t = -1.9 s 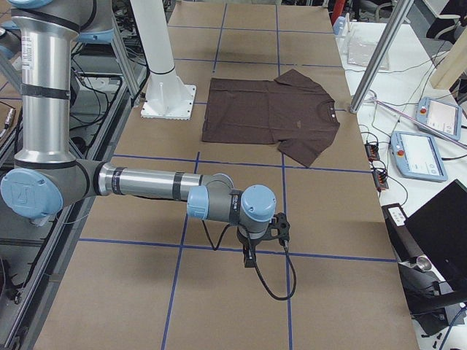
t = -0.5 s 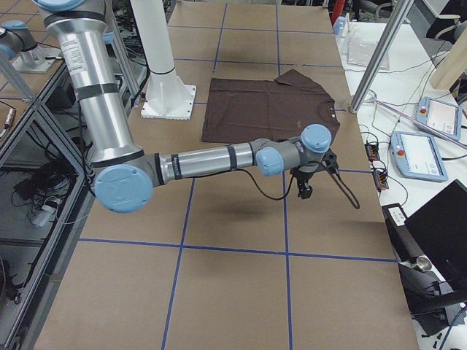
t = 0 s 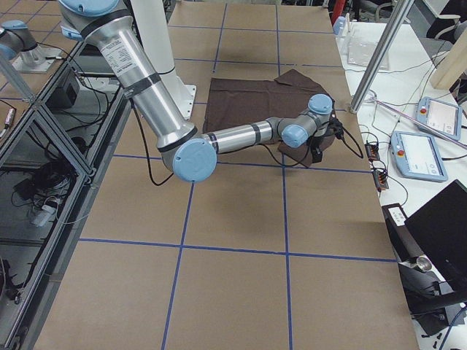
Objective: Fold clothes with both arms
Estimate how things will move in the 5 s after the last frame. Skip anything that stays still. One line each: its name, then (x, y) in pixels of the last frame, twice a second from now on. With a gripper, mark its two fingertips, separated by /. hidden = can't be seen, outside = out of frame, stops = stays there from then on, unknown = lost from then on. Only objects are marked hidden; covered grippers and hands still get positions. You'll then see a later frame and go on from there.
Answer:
robot's left gripper: outside outside outside outside outside outside outside outside outside outside outside/(286, 3)
robot's right gripper: (308, 147)/(314, 163) (309, 145)/(313, 160) (307, 152)/(311, 167) (306, 154)/(309, 167) (306, 159)/(308, 166) (306, 162)/(307, 164) (310, 154)/(310, 154) (311, 124)/(311, 125) (305, 120)/(305, 120) (304, 117)/(305, 123) (303, 101)/(305, 114)

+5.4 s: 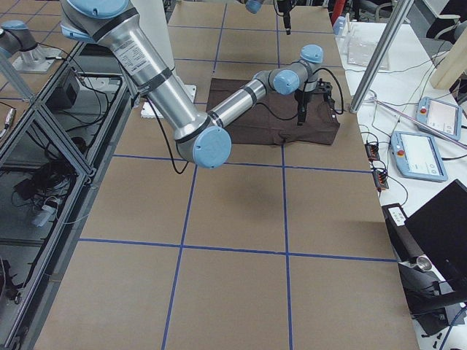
robot's left gripper: (289, 26)/(288, 31) (291, 52)/(293, 58) (295, 60)/(298, 68) (292, 67)/(295, 74) (292, 67)/(294, 75) (293, 69)/(294, 74) (293, 71)/(294, 74) (294, 72)/(294, 72) (299, 76)/(299, 76) (299, 89)/(299, 89) (295, 95)/(297, 97)
robot's right gripper: (299, 108)/(299, 122) (296, 128)/(298, 144) (295, 131)/(297, 146) (294, 131)/(297, 146) (294, 130)/(297, 146) (294, 130)/(297, 146) (294, 132)/(297, 147) (294, 133)/(296, 148) (294, 134)/(296, 149) (294, 137)/(296, 152) (294, 138)/(296, 154)

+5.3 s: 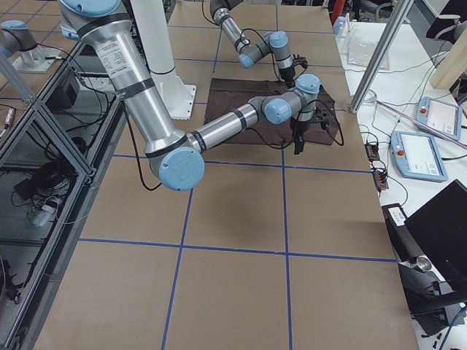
robot's left gripper: (292, 94)/(296, 99) (279, 81)/(282, 88) (266, 63)/(267, 70) stops
robot's right gripper: (294, 138)/(296, 153) (275, 137)/(274, 154) (231, 127)/(227, 142) (205, 127)/(199, 141) (203, 129)/(198, 143) (210, 130)/(204, 144) (213, 128)/(208, 141) (214, 129)/(208, 143) (213, 133)/(207, 146) (211, 134)/(207, 143) (208, 137)/(207, 140)

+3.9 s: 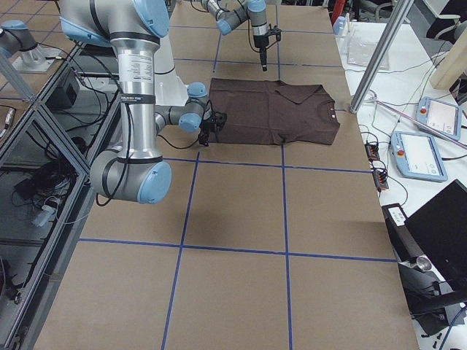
robot's left gripper: (265, 64)/(265, 71) (265, 64)/(265, 71) (265, 64)/(265, 71) (264, 64)/(264, 71) (244, 63)/(246, 69) (225, 69)/(230, 76) (212, 74)/(218, 82) (209, 77)/(214, 84) (210, 78)/(215, 84) (212, 80)/(214, 83) (212, 78)/(212, 78)
robot's right gripper: (213, 132)/(207, 146) (211, 134)/(206, 144) (208, 137)/(207, 140) (208, 136)/(208, 136) (215, 133)/(214, 133) (216, 131)/(216, 132) stops

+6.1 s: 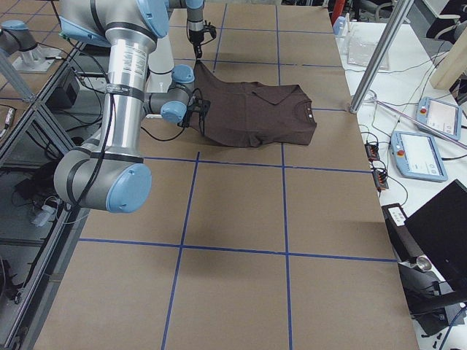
dark brown T-shirt: (252, 112) (257, 113) (263, 114) (268, 114) (273, 114) (276, 114) stops
robot's left gripper: (197, 63)/(197, 63) (198, 62)/(198, 62) (220, 58)/(220, 58) (247, 58)/(247, 58) (268, 63)/(269, 63) (283, 66)/(284, 66) (290, 71)/(290, 72) (292, 73)/(292, 73) (293, 73)/(293, 74) (293, 73)/(293, 74) (293, 71)/(297, 74)
robot's right gripper: (186, 126)/(186, 126) (197, 121)/(197, 122) (227, 120)/(227, 120) (254, 124)/(253, 125) (270, 126)/(269, 126) (287, 128)/(286, 128) (296, 130)/(296, 131) (301, 137)/(300, 137) (301, 136)/(301, 136) (301, 134)/(301, 134) (302, 131)/(299, 139)

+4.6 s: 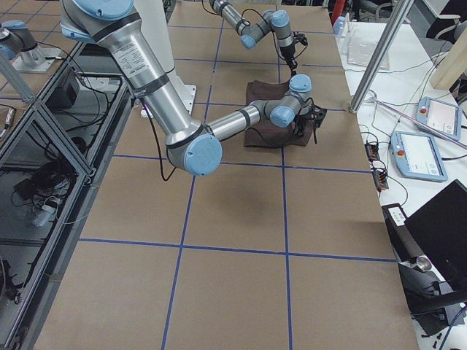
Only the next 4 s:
robot's right gripper: (302, 134)/(301, 135) (302, 129)/(297, 140) (278, 133)/(272, 149) (252, 135)/(248, 151) (249, 136)/(245, 150) (250, 139)/(247, 148) (250, 141)/(248, 148) (249, 144)/(248, 148) (248, 145)/(248, 145)

